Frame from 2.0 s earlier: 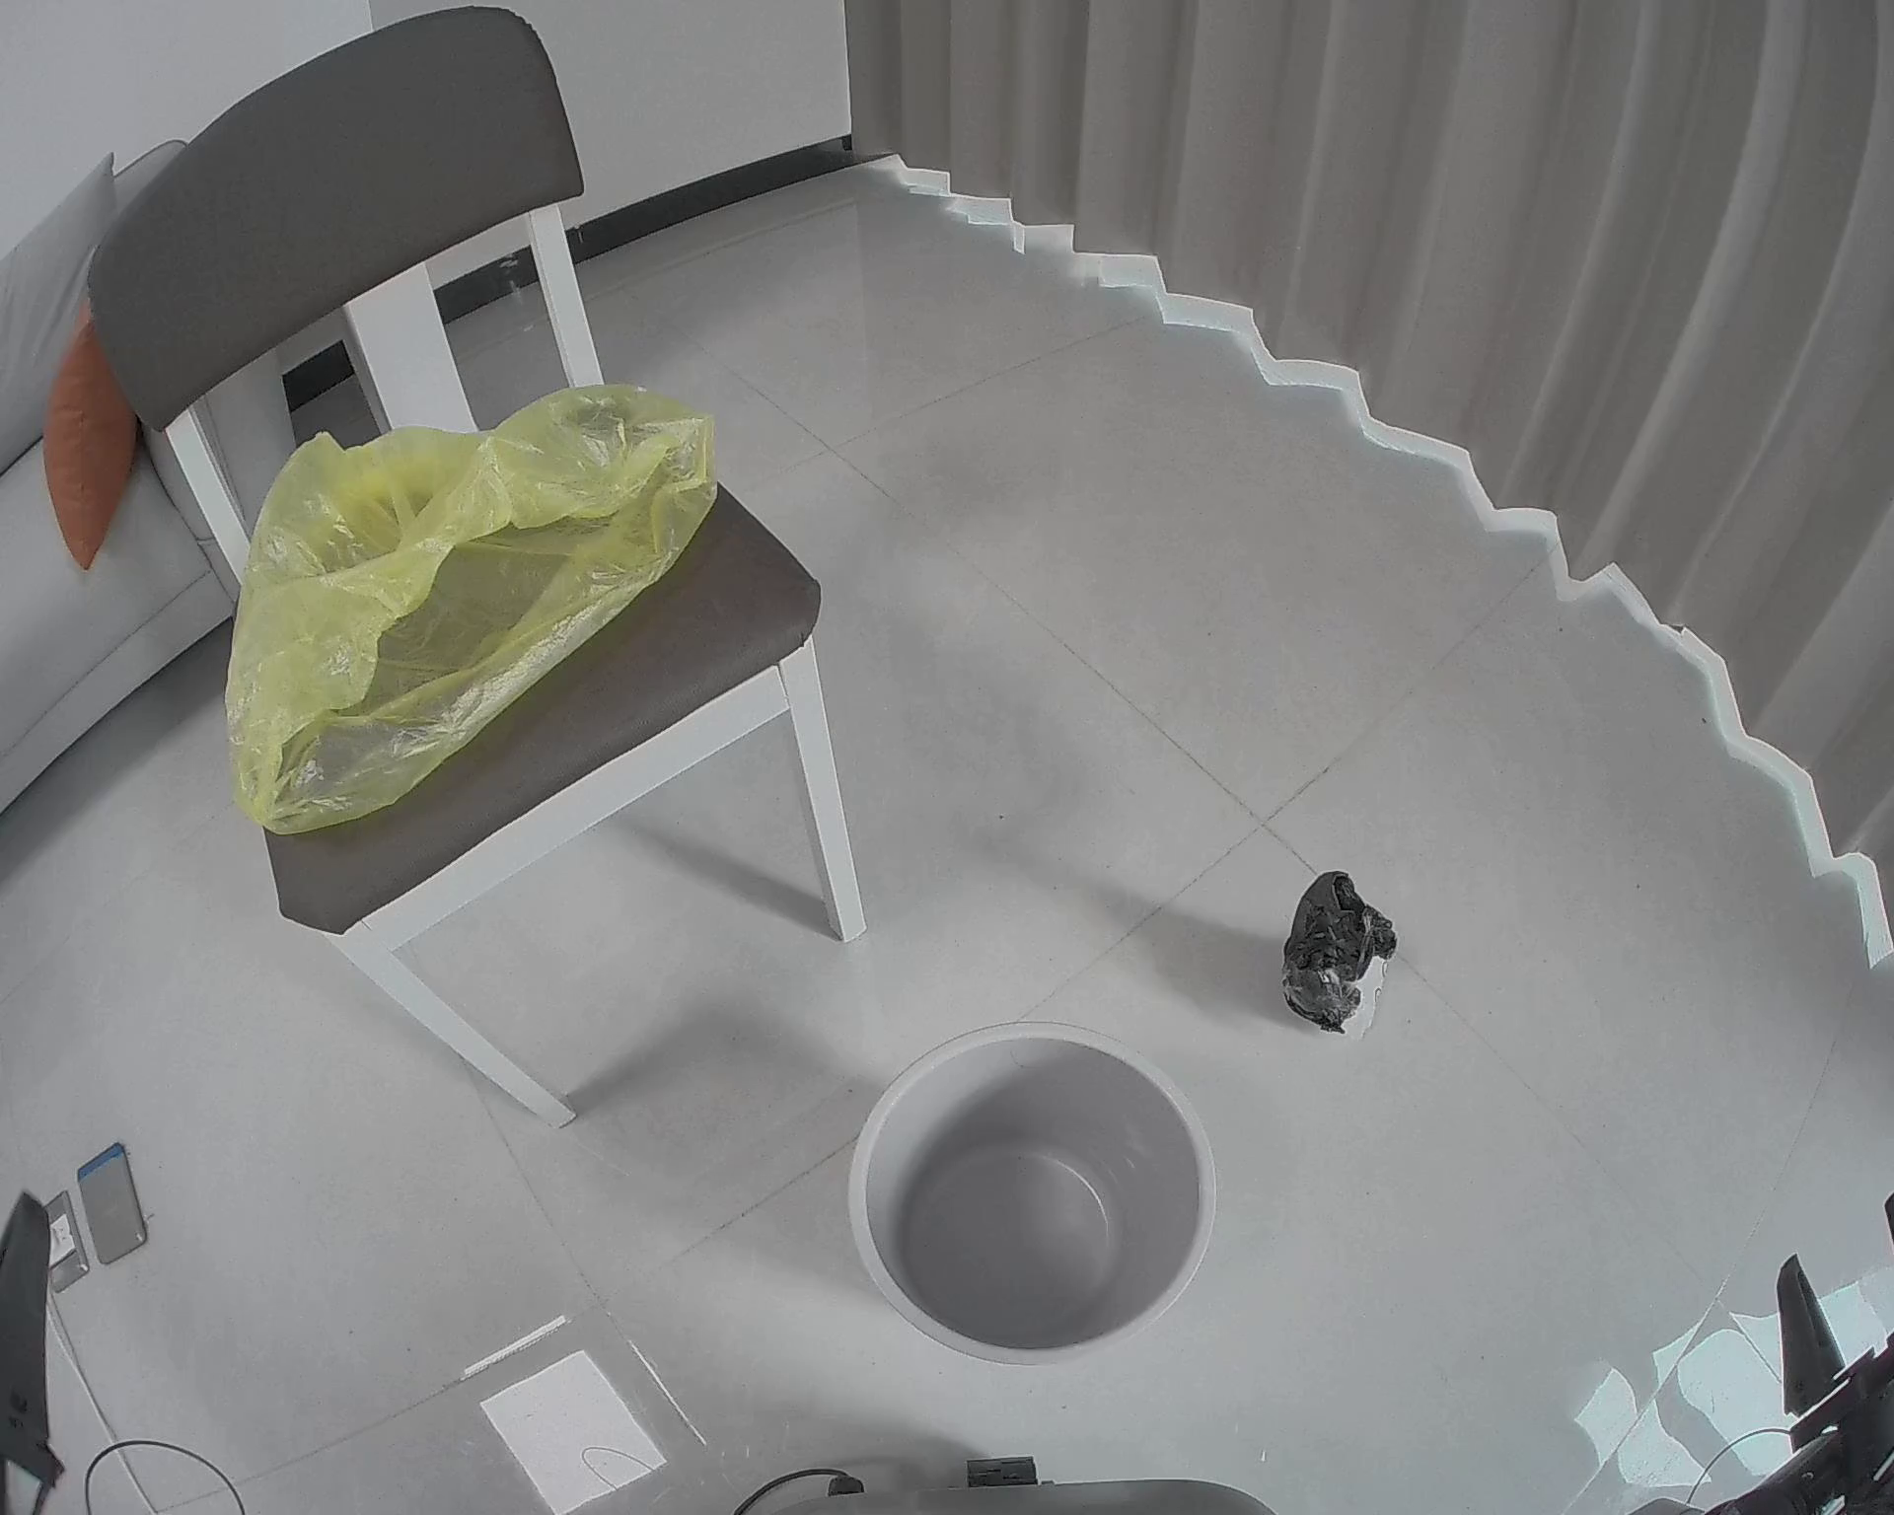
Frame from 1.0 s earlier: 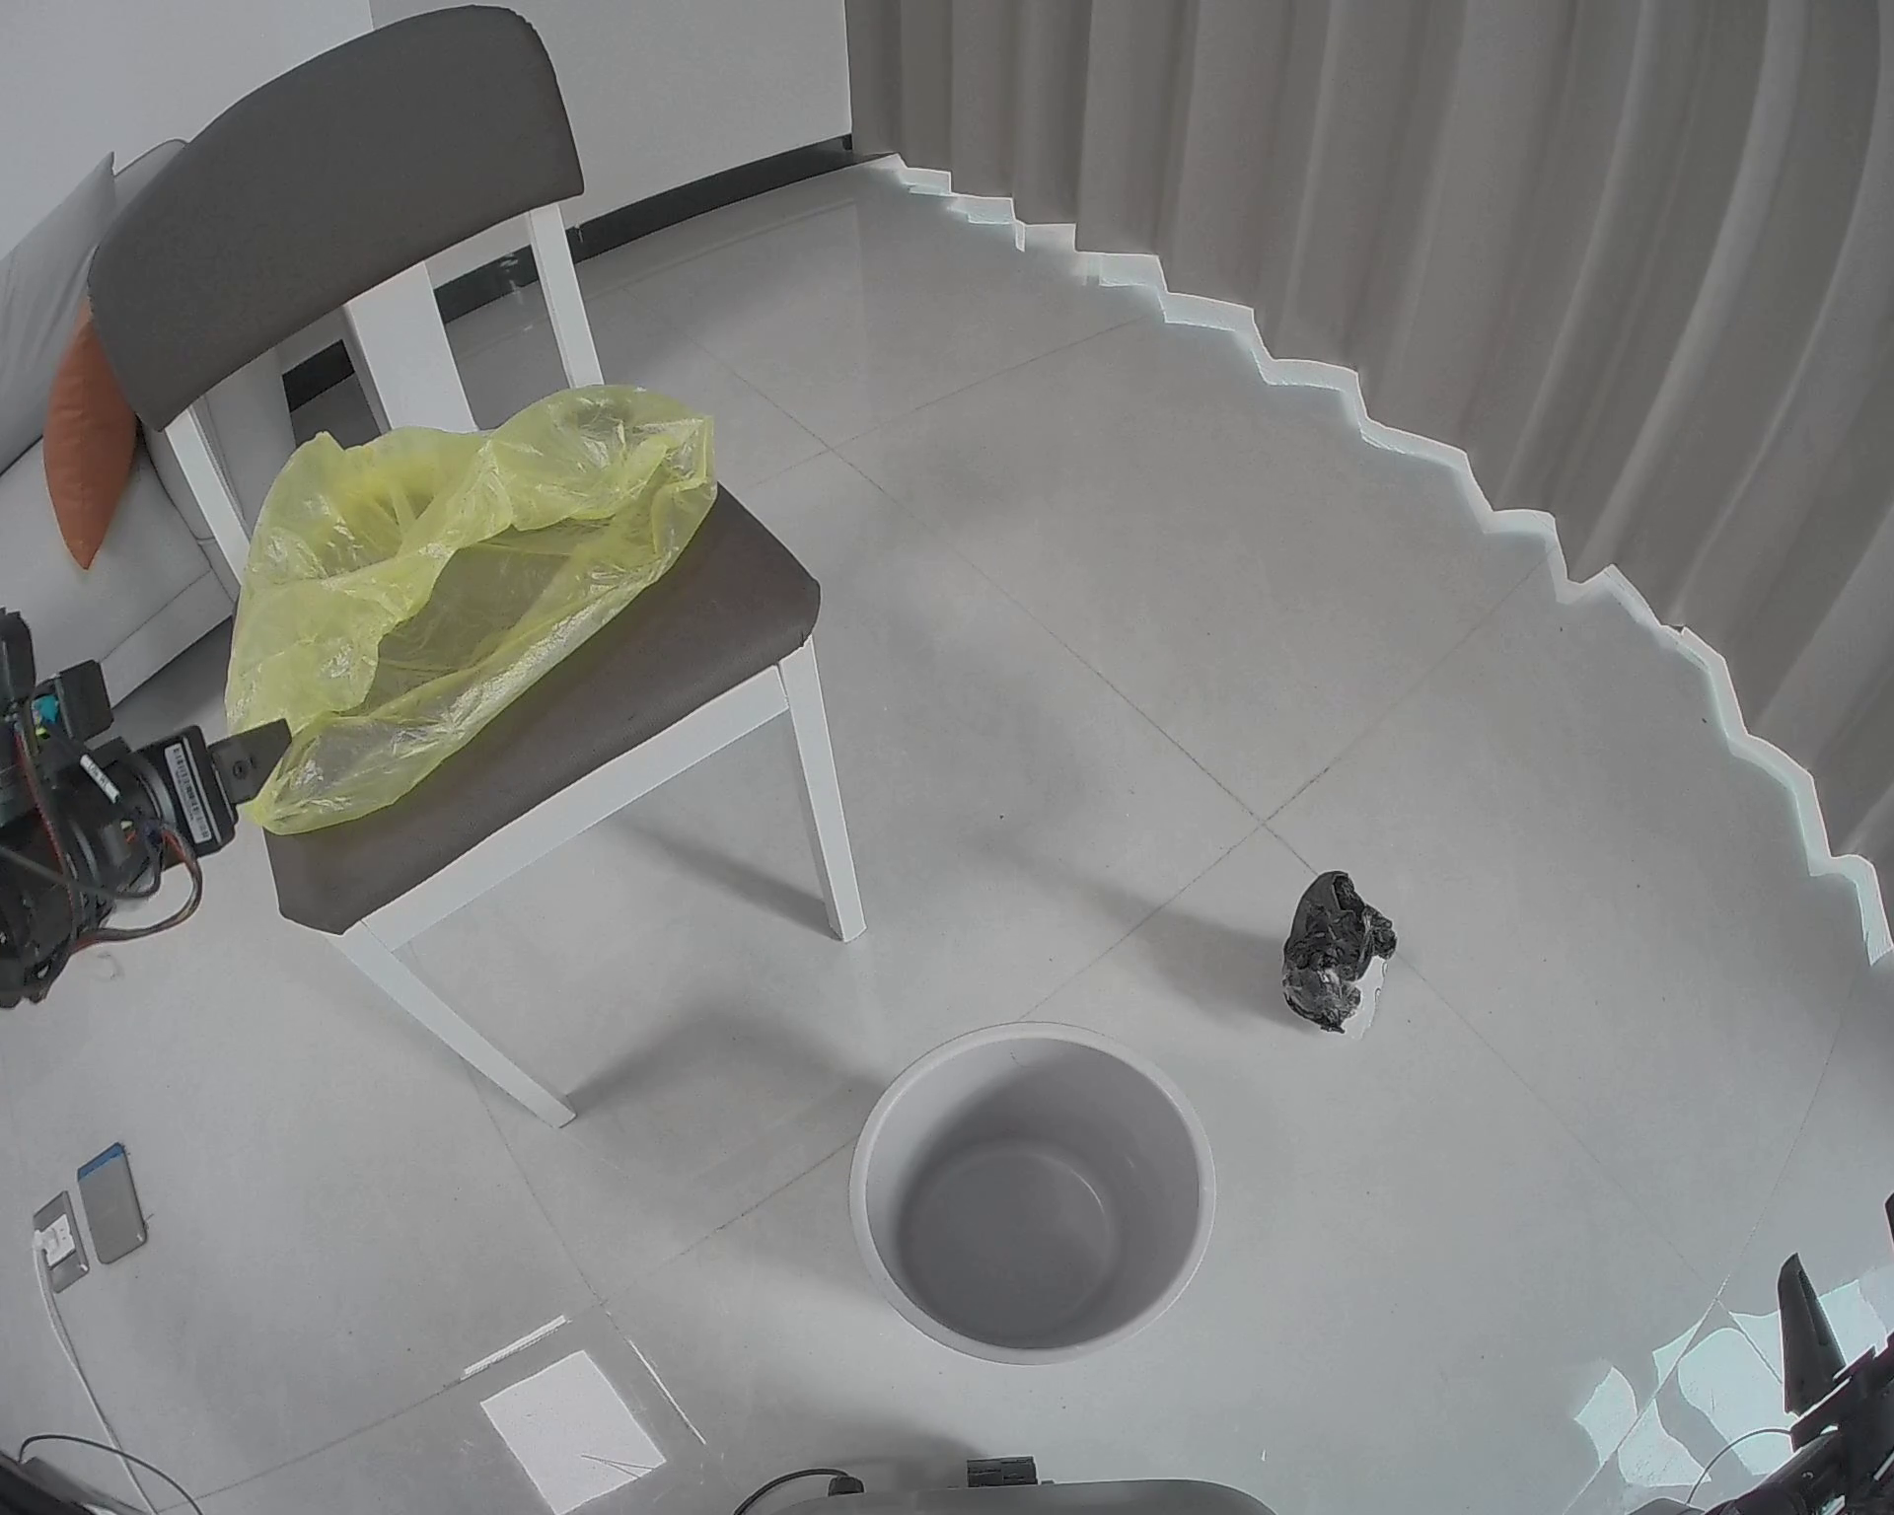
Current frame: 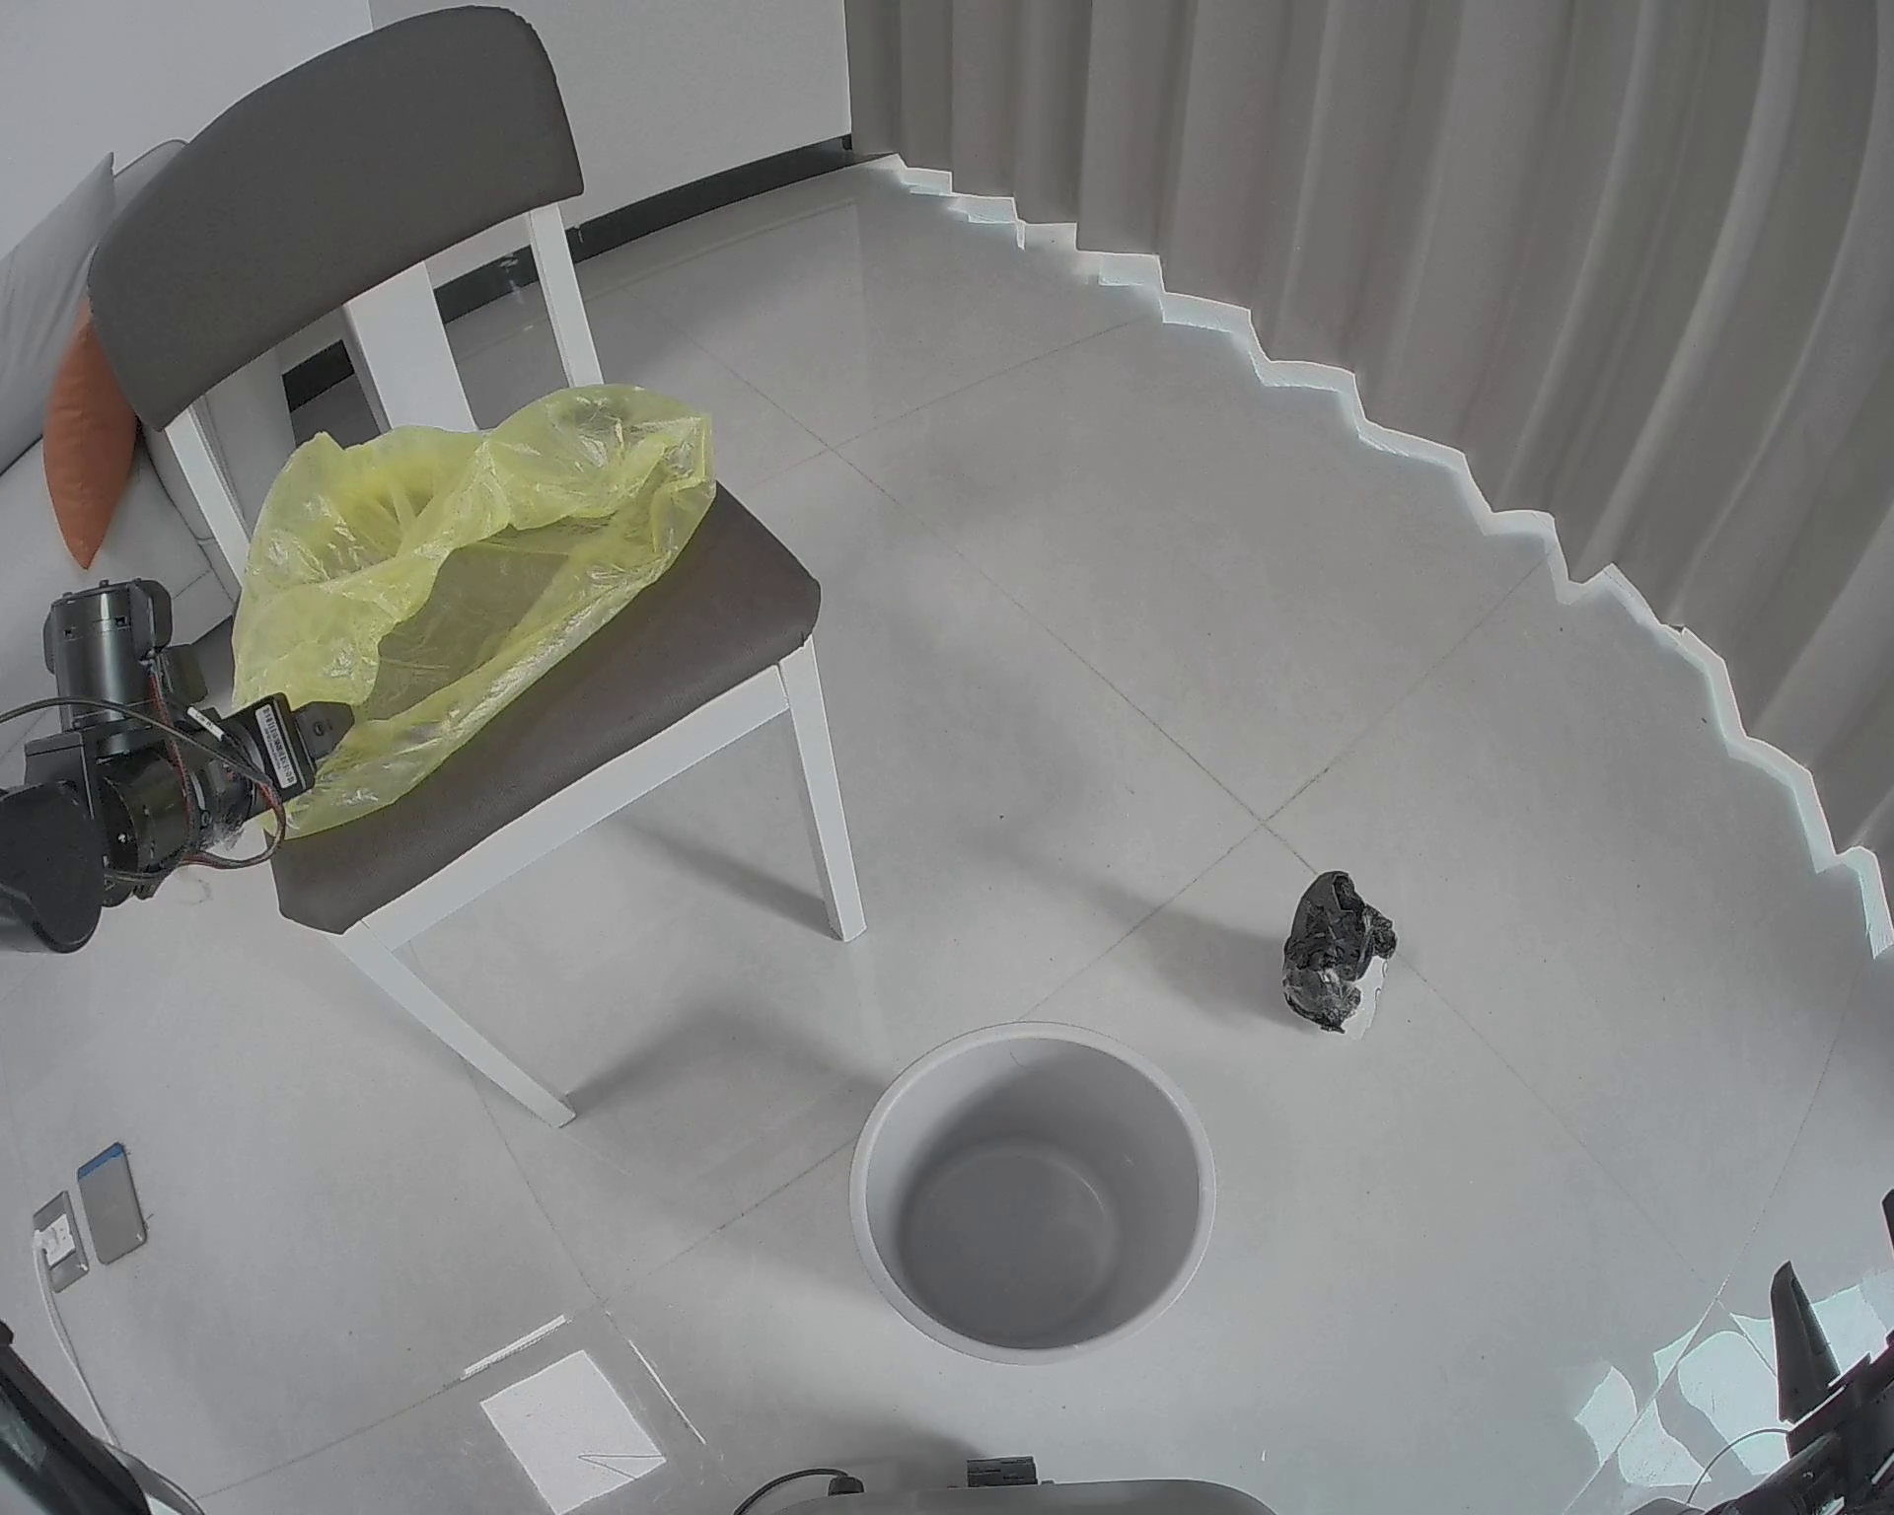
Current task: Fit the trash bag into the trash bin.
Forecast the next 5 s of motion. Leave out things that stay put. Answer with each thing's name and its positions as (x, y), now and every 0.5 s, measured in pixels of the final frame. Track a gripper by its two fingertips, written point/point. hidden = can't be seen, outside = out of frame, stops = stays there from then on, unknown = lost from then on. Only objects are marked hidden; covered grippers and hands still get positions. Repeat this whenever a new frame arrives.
yellow plastic trash bag: (459, 589) (455, 589) (485, 572) (564, 676) (719, 873) (829, 754) (829, 932) (950, 976) (954, 958) (930, 923) (906, 887)
robot's left gripper: (236, 782)/(348, 730) (300, 746)/(305, 744) (351, 602)/(359, 600) (374, 718)/(380, 732) (459, 828)/(464, 851) (577, 850)/(583, 875) (675, 979)/(680, 1008) (778, 1041)/(783, 1069) (770, 1003)/(776, 1032) (755, 884)/(762, 915) (754, 835)/(760, 867)
robot's right gripper: (1792, 1262)/(1891, 1197) outside outside (1887, 784)/outside (1770, 719)/(1827, 692) (1621, 649)/(1702, 639) (1448, 436)/(1546, 453) (1339, 602)/(1444, 594) (1436, 730)/(1527, 692) (1497, 914)/(1566, 815) (1452, 918)/(1534, 833)

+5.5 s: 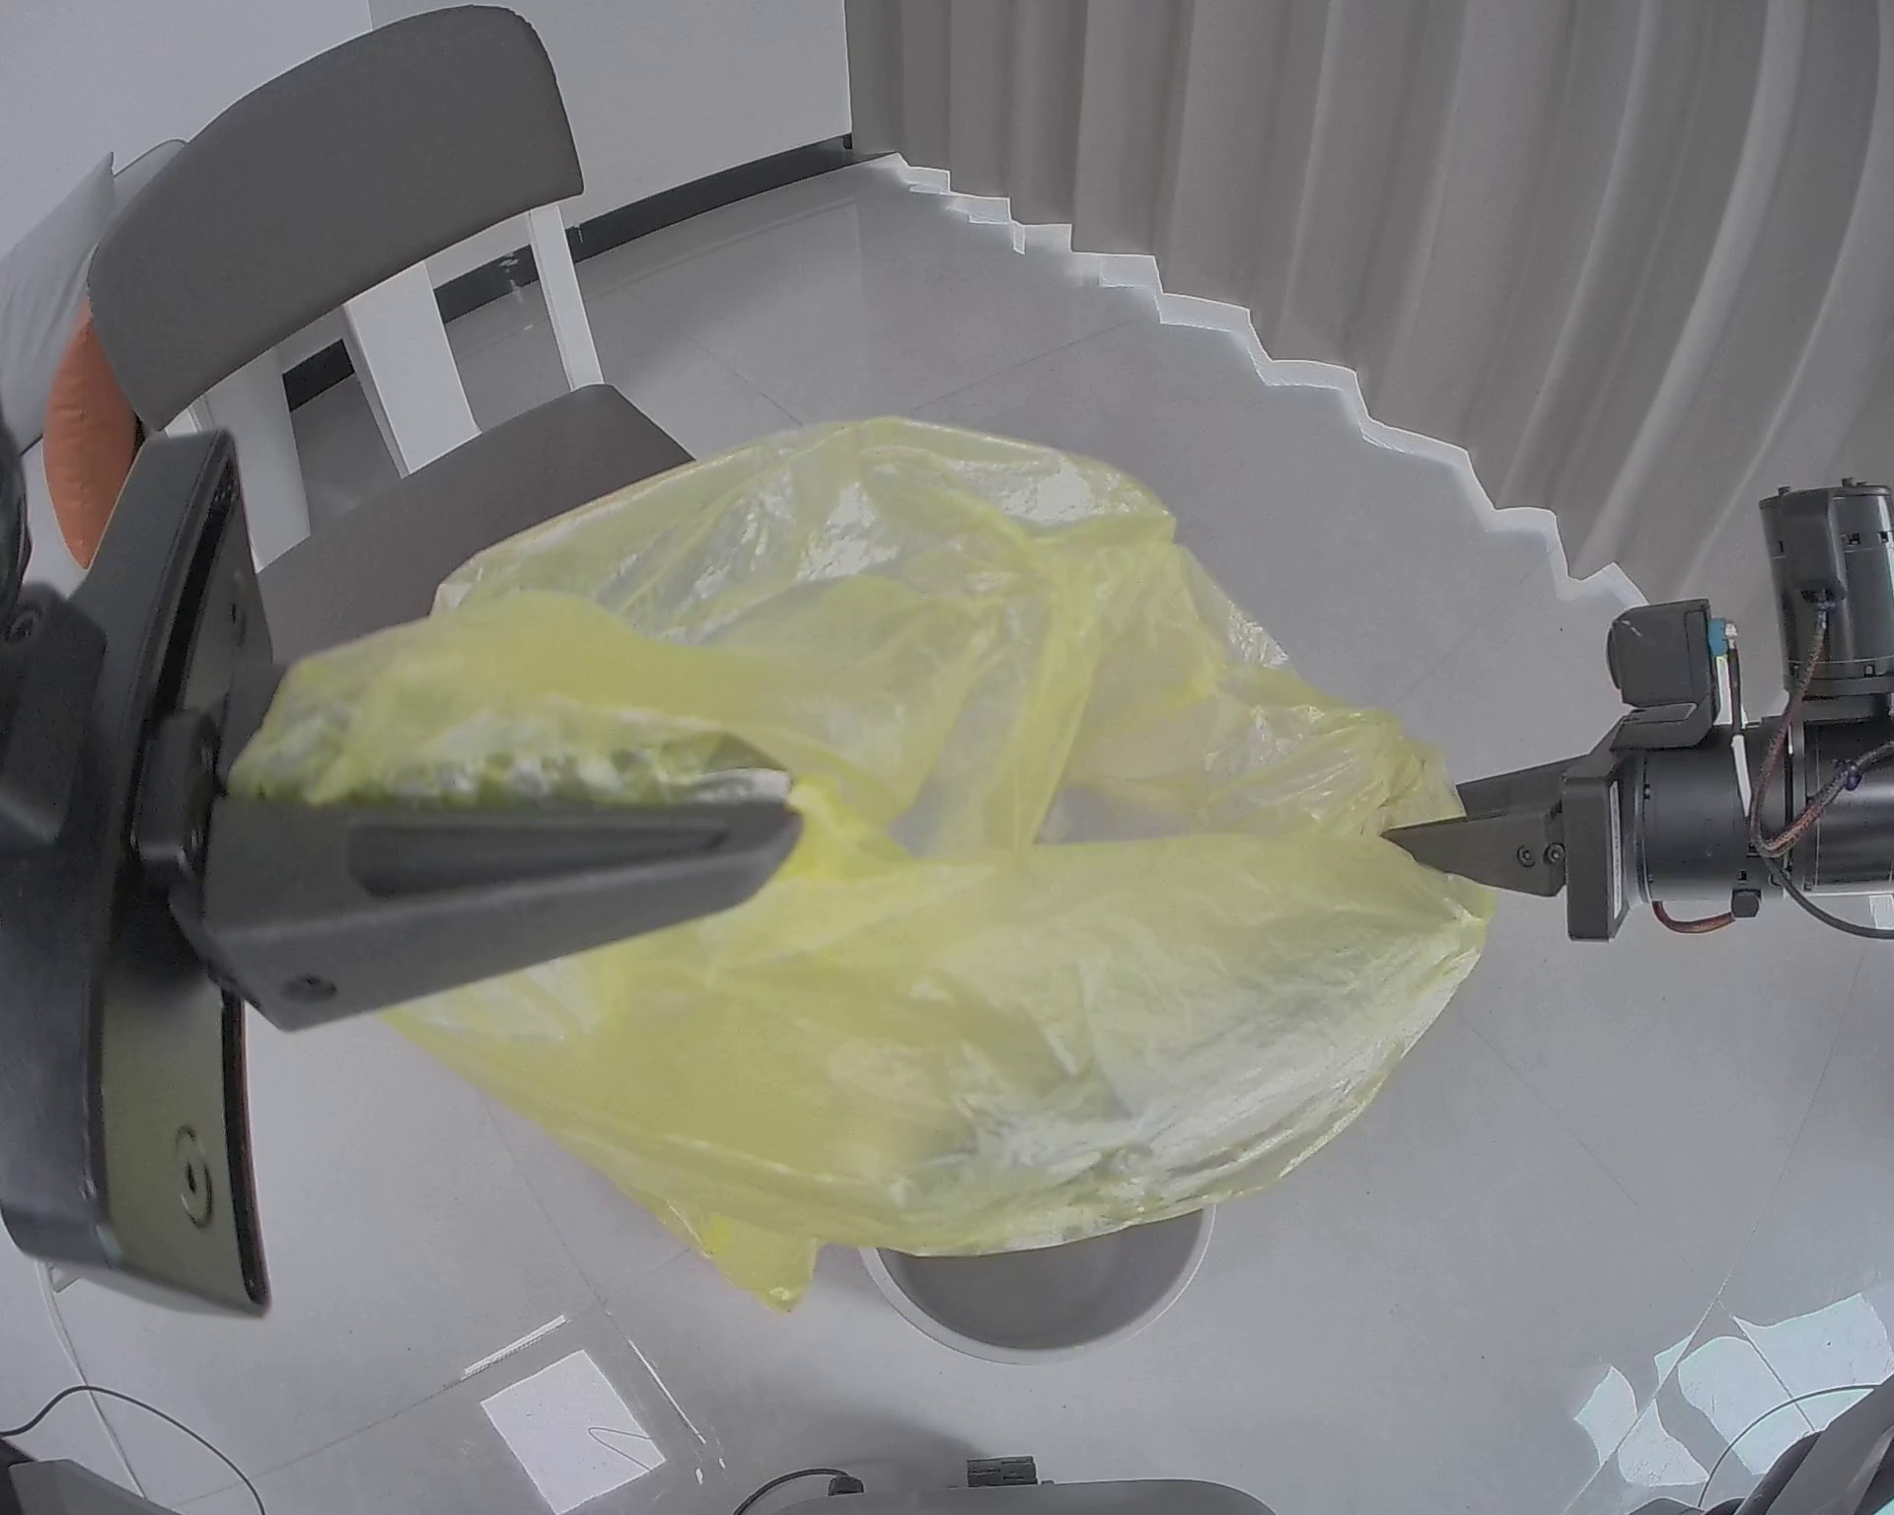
yellow plastic trash bag: (882, 852) (953, 882) (1109, 981) (1101, 1131) (1086, 1090) (1078, 1094) (1073, 1102) (1067, 1095) (1059, 1099) (1040, 1151) (1022, 1203)
robot's left gripper: (769, 826)/(776, 860) (806, 646)/(818, 664) (930, 998)/(942, 1003) (949, 1241)/(960, 1246) (981, 1172)/(991, 1175) (945, 1189)/(954, 1191) (970, 1141)/(978, 1143) (942, 1052)/(950, 1054) (926, 1119)/(933, 1121) (865, 1202)/(872, 1204) (843, 1251)/(849, 1253)
robot's right gripper: (1390, 837)/(1444, 802) (1408, 863)/(1413, 860) (1401, 944)/(1406, 941) (1360, 1064)/(1365, 1062) (1320, 1013)/(1325, 1011) (1285, 1026)/(1290, 1024) (1259, 1000)/(1264, 999) (1250, 988)/(1255, 986) (1222, 1037)/(1226, 1036) (1220, 1146)/(1224, 1144) (1212, 1169)/(1216, 1167)

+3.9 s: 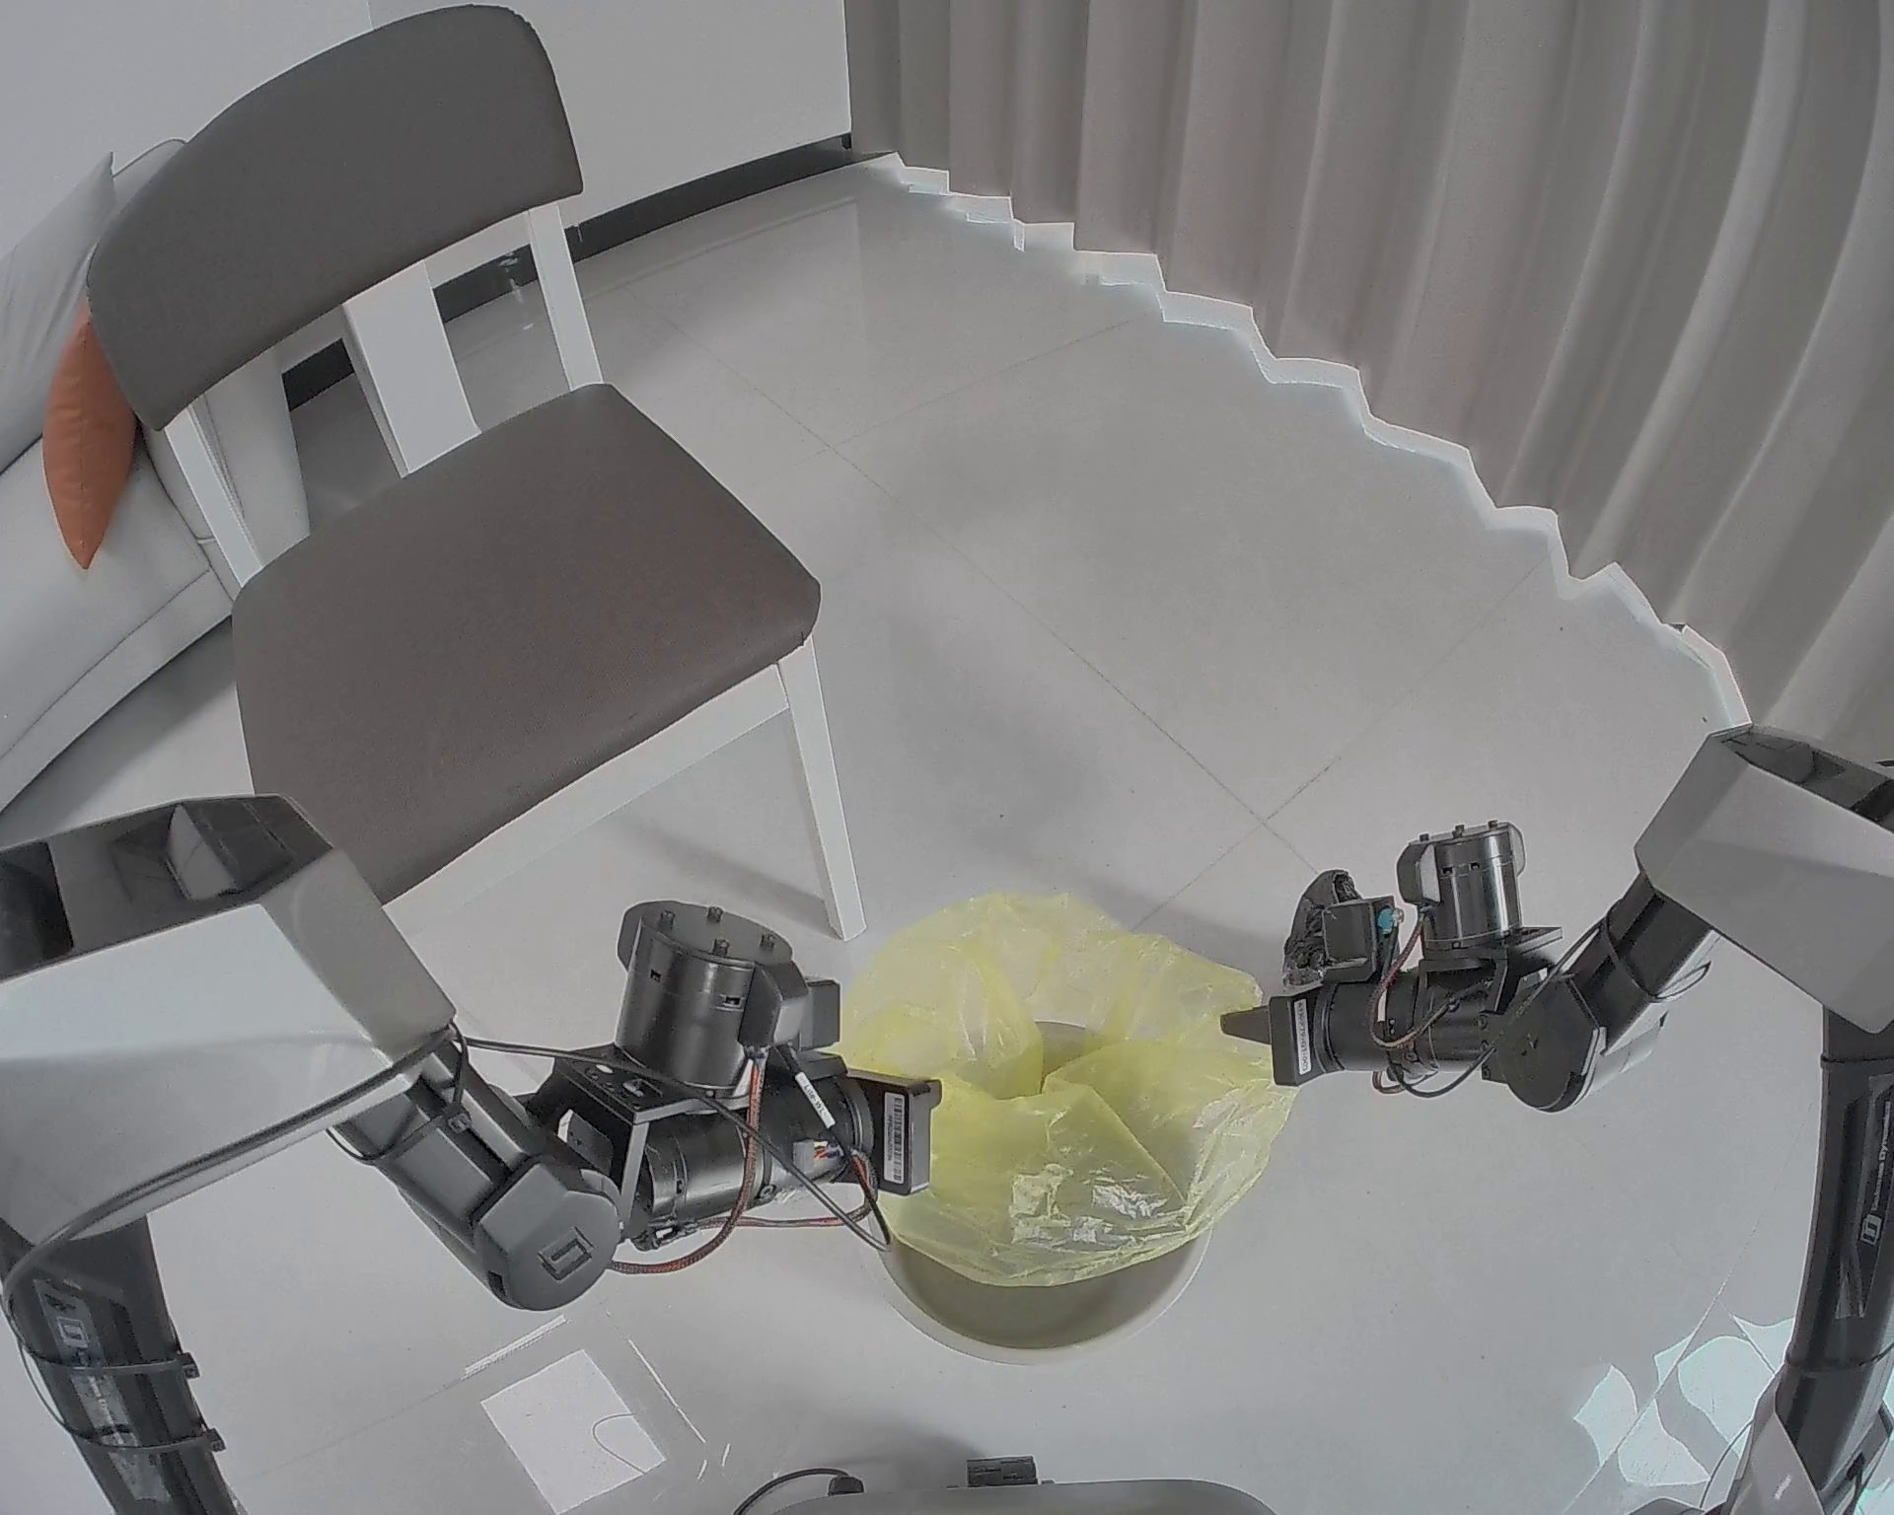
yellow plastic trash bag: (1062, 1089) (1044, 1141) (1025, 1193) (1027, 1222) (1029, 1209) (1024, 1200) (1014, 1194) (1009, 1192) (1013, 1190) (1029, 1185) (1042, 1181)
robot's left gripper: (931, 1095)/(938, 1097) (873, 1187)/(880, 1189) (846, 1241)/(852, 1243) (868, 1291)/(874, 1294) (891, 1268)/(897, 1270) (883, 1250)/(889, 1253) (795, 1231)/(918, 1274) (686, 1168)/(813, 1212) (702, 1192)/(822, 1248) (772, 1185)/(886, 1242) (754, 1187)/(871, 1247)
robot's right gripper: (1226, 1020)/(1230, 1019) (1224, 1130)/(1228, 1127) (1211, 1165)/(1215, 1163) (1214, 1184)/(1218, 1181) (1200, 1198)/(1250, 1169) (1227, 1155)/(1315, 1108) (1271, 1077)/(1360, 1033) (1297, 1057)/(1387, 1011) (1307, 1061)/(1397, 1013) (1291, 1038)/(1380, 994) (1295, 1029)/(1384, 988)

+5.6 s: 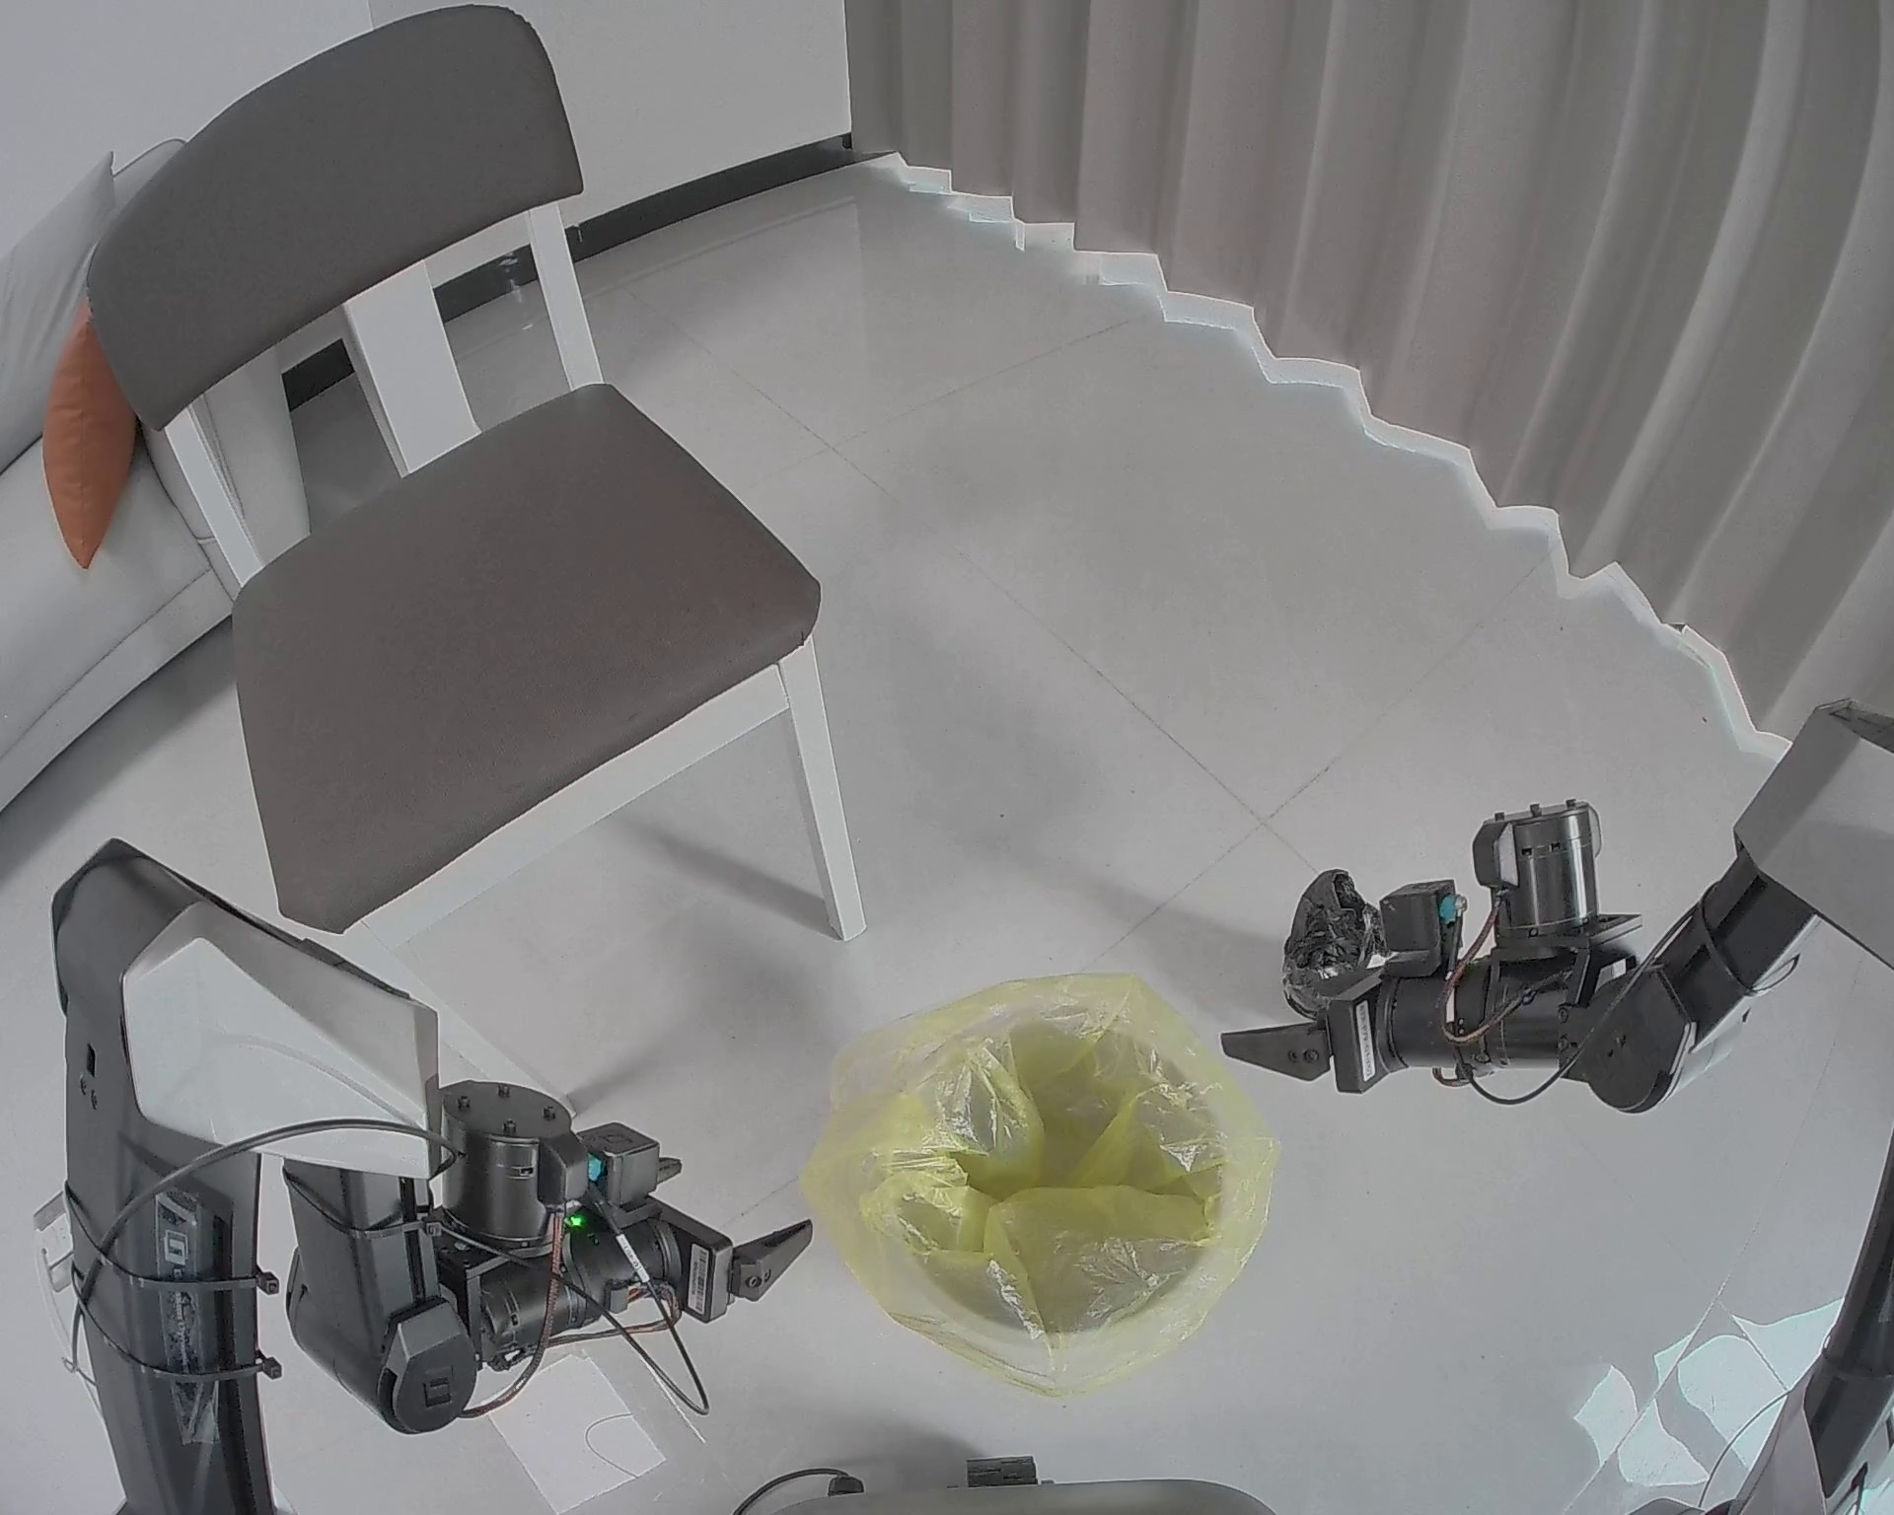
yellow plastic trash bag: (1045, 1181) (1045, 1181) (1045, 1181) (1046, 1182) (1052, 1181) (1053, 1184) (1037, 1198) (1030, 1211) stops
round gray trash bin: (1051, 1181) (1051, 1181) (1051, 1181) (1052, 1181) (1058, 1181) (1058, 1186) (1043, 1198) (1036, 1208) (1028, 1219) stops
robot's left gripper: (682, 1176)/(805, 1240) (755, 1096)/(880, 1160) (846, 1051)/(978, 1123) (871, 1050)/(1004, 1124) (867, 1060)/(1000, 1133) (879, 1079)/(1011, 1153) (886, 1048)/(1019, 1115) (893, 1027)/(1024, 1095) (884, 1012)/(1013, 1079) (873, 1002)/(1003, 1068) (867, 997)/(999, 1064)
robot's right gripper: (1229, 1036)/(1321, 988) (1168, 1100)/(1274, 1016) (1153, 1145)/(1248, 1044) (1140, 1127)/(1218, 1040) (1198, 1054)/(1202, 1049) (1203, 1066)/(1208, 1061) (1190, 1093)/(1194, 1088) (1147, 1142)/(1230, 1052) (1163, 1146)/(1254, 1047) (1221, 1120)/(1315, 1027) (1295, 1107)/(1391, 1031)

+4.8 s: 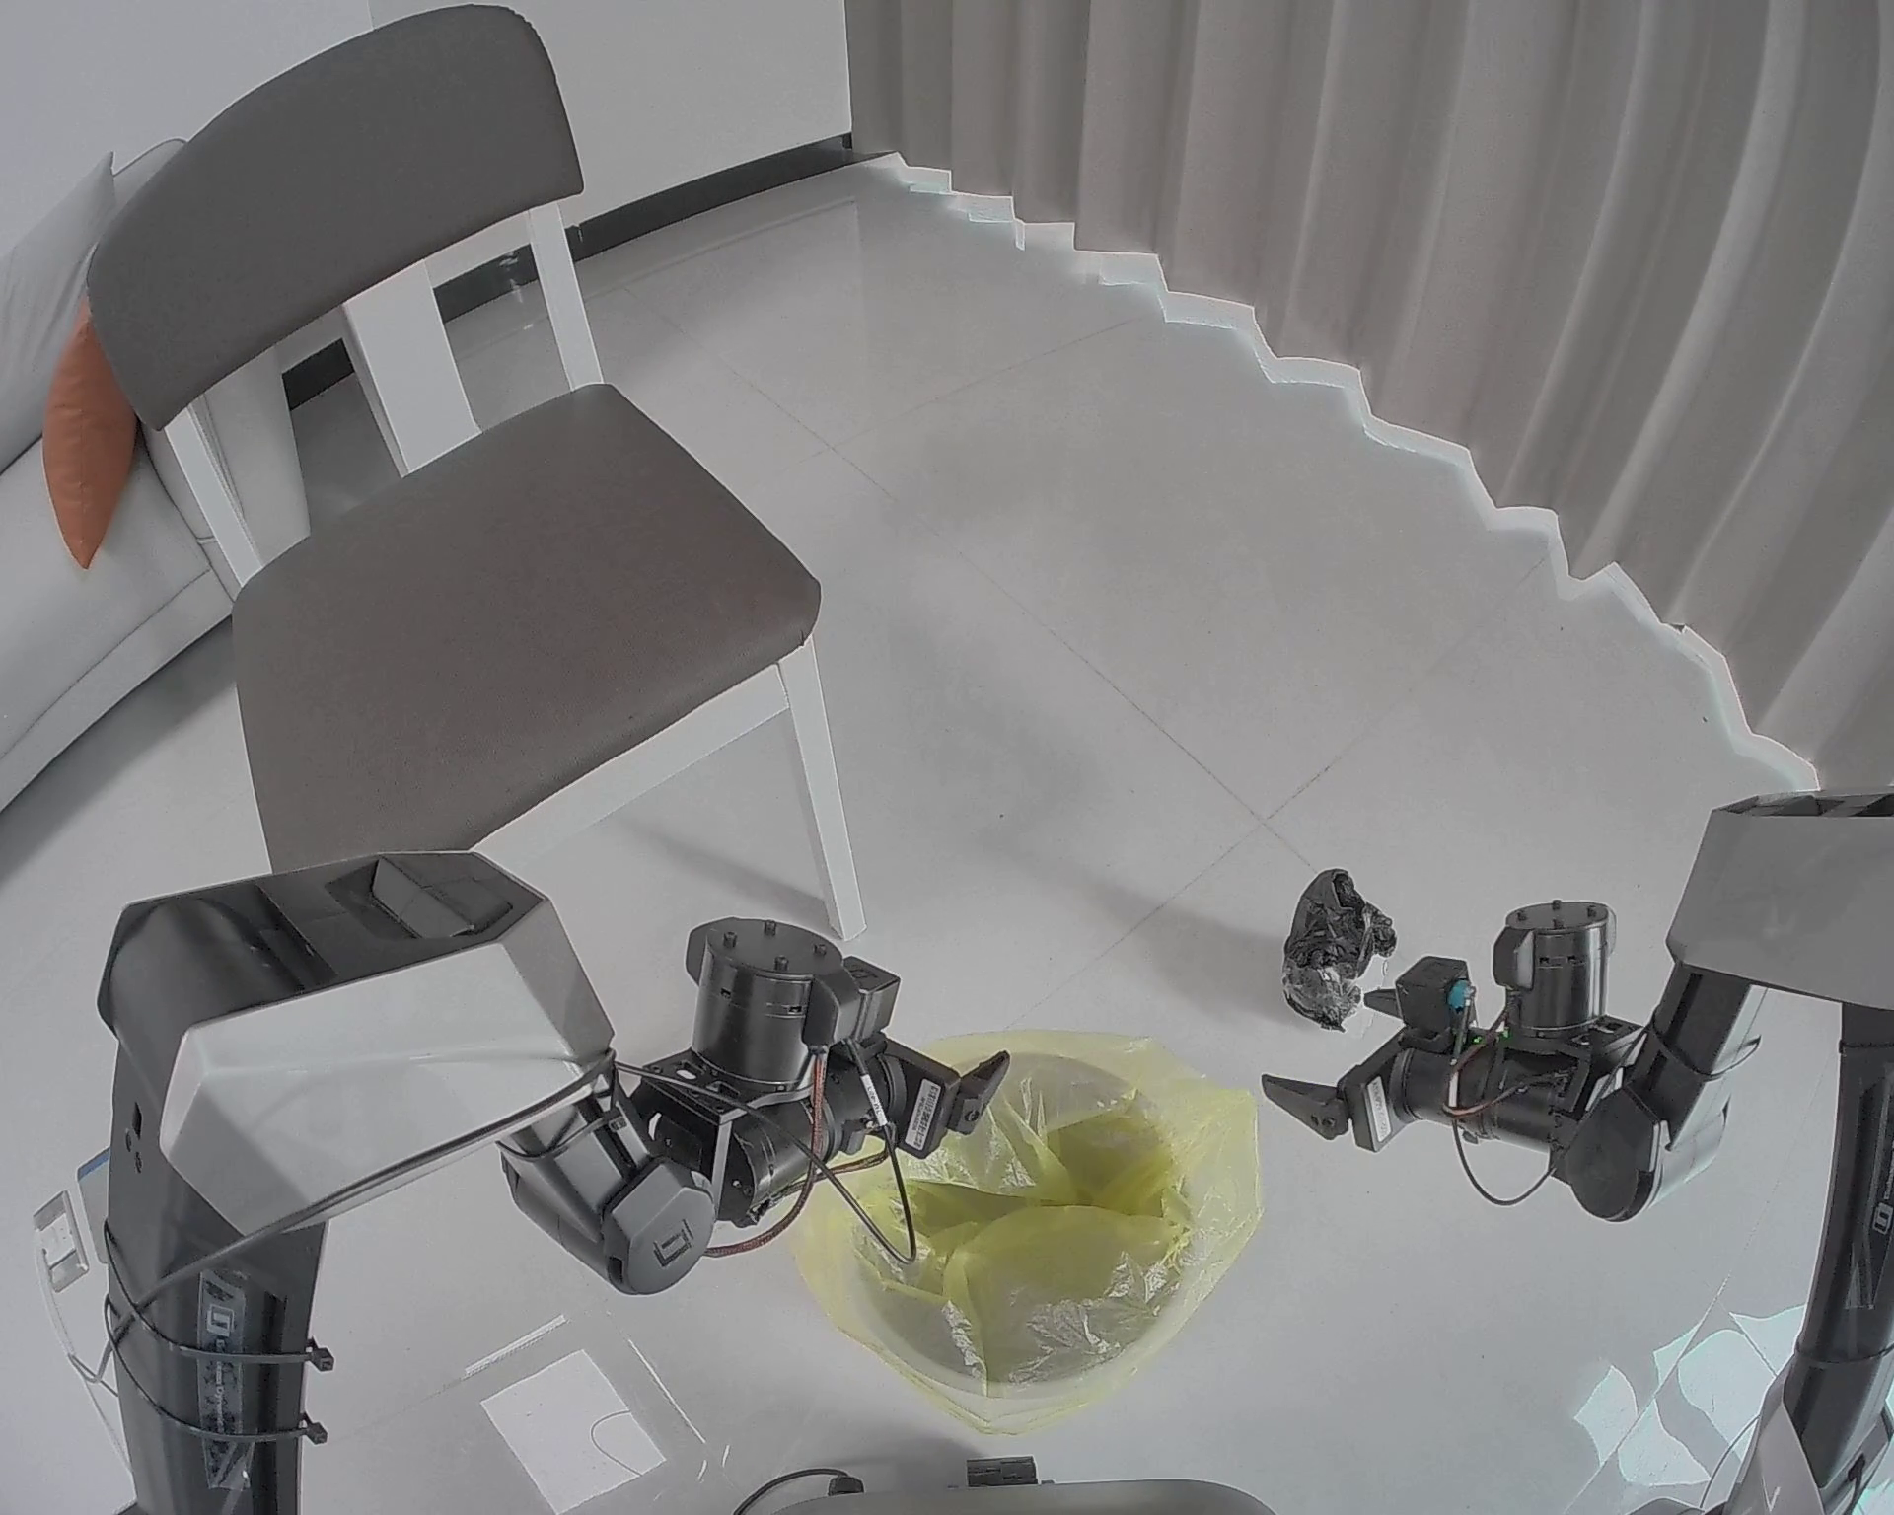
robot's left gripper: (867, 1001)/(999, 1067) (850, 1004)/(981, 1071) (839, 1010)/(968, 1076) (839, 1009)/(968, 1075) (839, 1005)/(969, 1070) (821, 1013)/(950, 1077) (719, 1075)/(841, 1143) (686, 1092)/(809, 1161) (696, 1098)/(817, 1168) (699, 1095)/(821, 1166) (703, 1072)/(826, 1142)
robot's right gripper: (1267, 1077)/(1365, 1002) (1307, 1160)/(1403, 1078) (1263, 1216)/(1354, 1131) (1229, 1205)/(1317, 1126) (1200, 1158)/(1285, 1088) (1239, 1135)/(1323, 1070) (1372, 1058)/(1456, 1001) (1307, 1069)/(1390, 1010) (1219, 1112)/(1300, 1053) (1193, 1103)/(1271, 1055) (1192, 1068)/(1270, 1026)

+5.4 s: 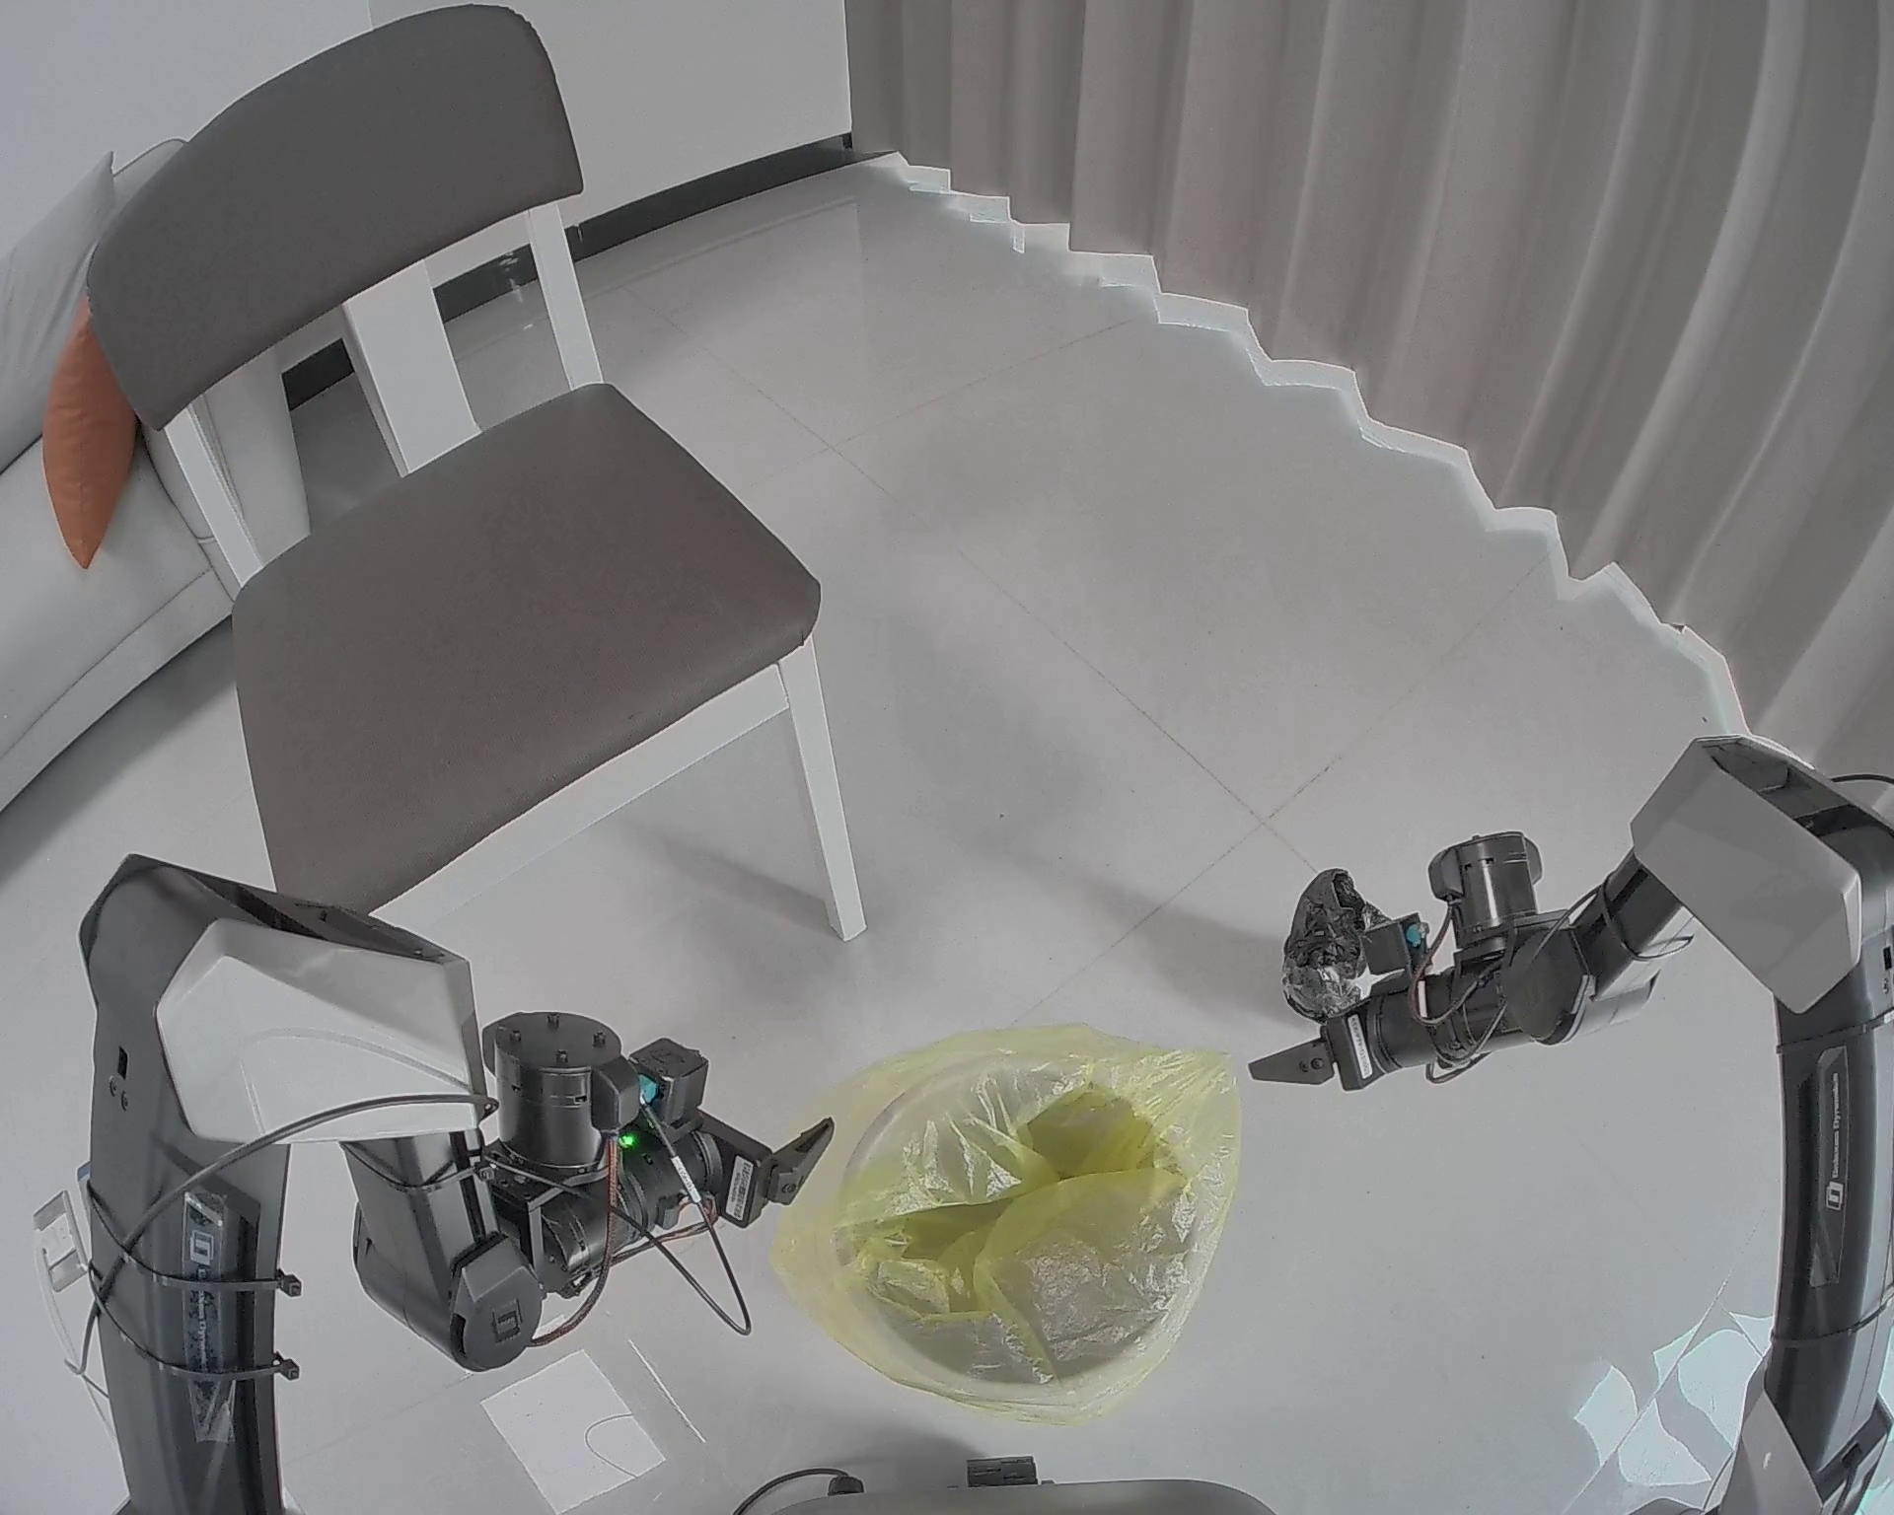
robot's left gripper: (703, 1064)/(827, 1133) (785, 1062)/(913, 1144) (980, 1108)/(1099, 1217) (1054, 1166)/(1154, 1267) (1065, 1188)/(1151, 1278) (1125, 1253)/(1129, 1258) (1189, 1333)/(1194, 1338) (1141, 1375)/(1145, 1381) (1104, 1365)/(1146, 1426) (1042, 1344)/(1127, 1459) (1040, 1188)/(1146, 1291)
robot's right gripper: (1255, 1065)/(1334, 1026) (1315, 1037)/(1396, 995) (1402, 1025)/(1480, 990) (1450, 1027)/(1529, 992) (1453, 1021)/(1532, 984) (1454, 1023)/(1533, 986) (1456, 1030)/(1534, 991) (1453, 1032)/(1532, 993) (1450, 1028)/(1528, 989) stops

